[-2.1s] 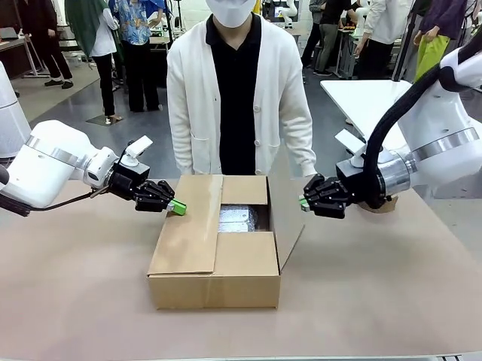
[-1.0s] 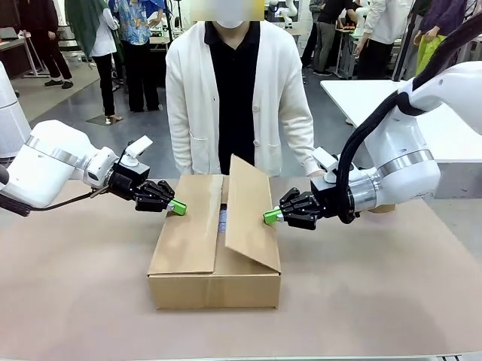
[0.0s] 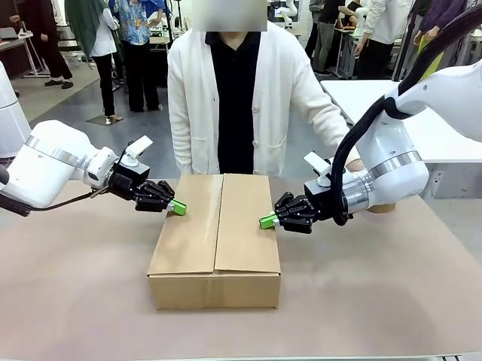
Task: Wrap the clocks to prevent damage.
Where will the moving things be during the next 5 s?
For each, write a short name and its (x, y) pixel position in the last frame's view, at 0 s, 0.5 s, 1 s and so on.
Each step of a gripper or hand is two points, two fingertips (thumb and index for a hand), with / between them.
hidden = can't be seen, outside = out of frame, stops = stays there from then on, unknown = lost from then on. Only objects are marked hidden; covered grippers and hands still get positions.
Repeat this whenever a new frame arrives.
roll of brown packing tape: (377, 198) (339, 157) (302, 142) (266, 127) (237, 131) (222, 168) (218, 199) (218, 196) (219, 200) (219, 201) (219, 195)
hand on the left: outside (197, 178)/(193, 185) (212, 155)/(209, 161) (226, 131)/(226, 136) (229, 129)/(230, 136) (217, 170)/(216, 181) (213, 233)/(209, 245) (215, 249)/(212, 262) (217, 266)/(215, 279) (221, 272)/(219, 287) (231, 264)/(223, 285)
hand on the right: (360, 180)/(372, 184) (328, 151)/(339, 159) (299, 132)/(304, 139) (269, 112)/(269, 119) (243, 112)/(242, 121) (225, 144)/(229, 158) (214, 179)/(228, 195) (213, 177)/(228, 192) (216, 187)/(230, 198) (219, 189)/(231, 199) (218, 177)/(230, 190)

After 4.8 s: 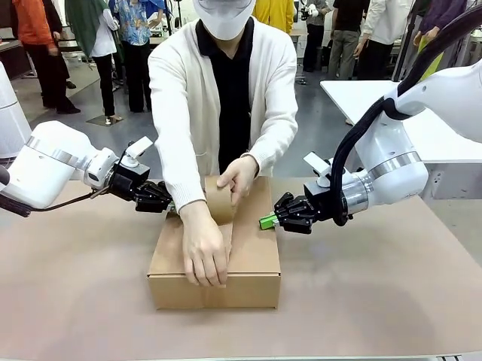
roll of brown packing tape: (219, 199) (219, 189) (221, 178) (216, 162) (219, 155) (220, 160) (222, 164) (227, 164) (232, 163) hidden (379, 194)
hand on the left: (225, 265)/(224, 284) (240, 262)/(222, 287) (239, 258)/(222, 287) (240, 258)/(222, 287) (240, 258)/(222, 286) (240, 257)/(222, 286) (240, 250)/(223, 278) (238, 218)/(228, 239) (236, 186)/(232, 201) (231, 175)/(232, 185) (224, 176)/(228, 185)
hand on the right: (219, 184)/(231, 196) (217, 165)/(227, 180) (225, 165)/(230, 175) (213, 141)/(224, 154) (216, 137)/(227, 149) (218, 147)/(228, 156) (221, 156)/(230, 163) (224, 156)/(233, 165) (227, 156)/(237, 166) (301, 164)/(311, 170) (359, 176)/(372, 181)

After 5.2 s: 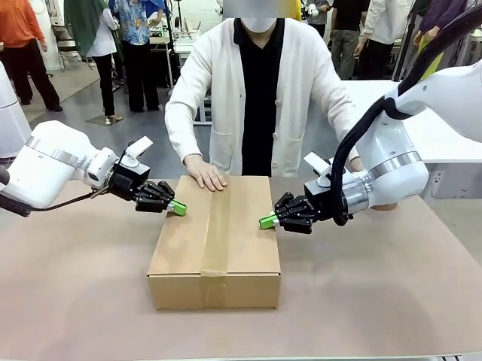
brown cardboard box: (215, 241) (215, 241) (215, 241) (215, 241) (215, 241) (215, 241) (213, 221) (221, 182) (281, 153) (330, 122) (355, 107)
hand on the left: (222, 176)/(227, 185) outside outside outside (183, 179)/(177, 189) (177, 184)/(172, 198) (185, 163)/(173, 181) (193, 136)/(181, 151) (229, 121)/(231, 137) (280, 107)/(296, 118) (319, 100)/(340, 109)
hand on the right: (362, 177)/(376, 181) (330, 178)/(340, 183) (297, 178)/(305, 184) (270, 178)/(276, 186) (267, 177)/(274, 191) (269, 181)/(275, 205) (261, 162)/(271, 187) (260, 136)/(271, 152) (281, 114)/(290, 125) (304, 93)/(307, 100) (313, 86)/(321, 91)
robot's left gripper: (185, 211)/(185, 211) (185, 211)/(185, 211) (185, 211)/(185, 211) (144, 162)/(144, 162) (82, 105)/(82, 105) (66, 115)/(66, 115) (66, 111)/(67, 111) (66, 111)/(66, 111) (48, 108)/(69, 102) (52, 111)/(69, 106) (40, 114)/(68, 108)
robot's right gripper: (260, 224)/(260, 224) (260, 224)/(260, 224) (260, 223)/(261, 223) (292, 159)/(292, 159) (367, 112)/(367, 112) (373, 131)/(373, 131) (377, 126)/(377, 127) (376, 126)/(376, 126) (386, 107)/(397, 134) (387, 123)/(398, 143) (384, 131)/(404, 155)

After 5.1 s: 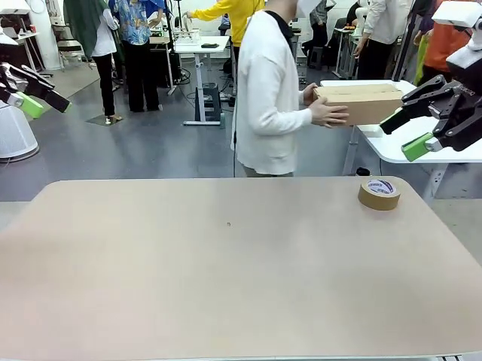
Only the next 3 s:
brown cardboard box: (359, 105) (391, 112) (408, 117) (414, 117) stops
hand on the left: (326, 99)/(347, 108) (367, 104)/(386, 114) (392, 108)/(403, 120) (393, 113)/(407, 123) stops
hand on the right: (314, 85)/(323, 89) (344, 89)/(353, 93) (368, 93)/(374, 98) (374, 96)/(383, 100) stops
robot's left gripper: (40, 114)/(68, 109) (40, 115)/(68, 109) (35, 137)/(63, 125) (30, 135)/(55, 122) stops
robot's right gripper: (384, 131)/(404, 155) (387, 130)/(407, 154) (398, 127)/(424, 148) (408, 129)/(420, 152) stops

